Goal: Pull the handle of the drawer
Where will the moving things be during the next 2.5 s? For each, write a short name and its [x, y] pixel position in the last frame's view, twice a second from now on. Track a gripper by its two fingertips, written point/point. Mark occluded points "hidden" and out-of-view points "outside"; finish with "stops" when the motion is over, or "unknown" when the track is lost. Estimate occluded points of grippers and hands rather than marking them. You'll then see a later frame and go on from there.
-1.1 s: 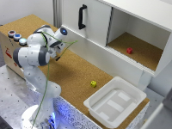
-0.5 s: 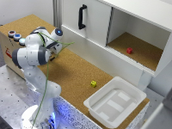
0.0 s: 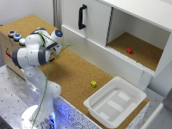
gripper: [53, 52]/[47, 45] [51, 51]/[47, 46] [50, 50]/[48, 48] [52, 51]/[51, 49] [58, 54]/[56, 52] [62, 57]/[60, 55]

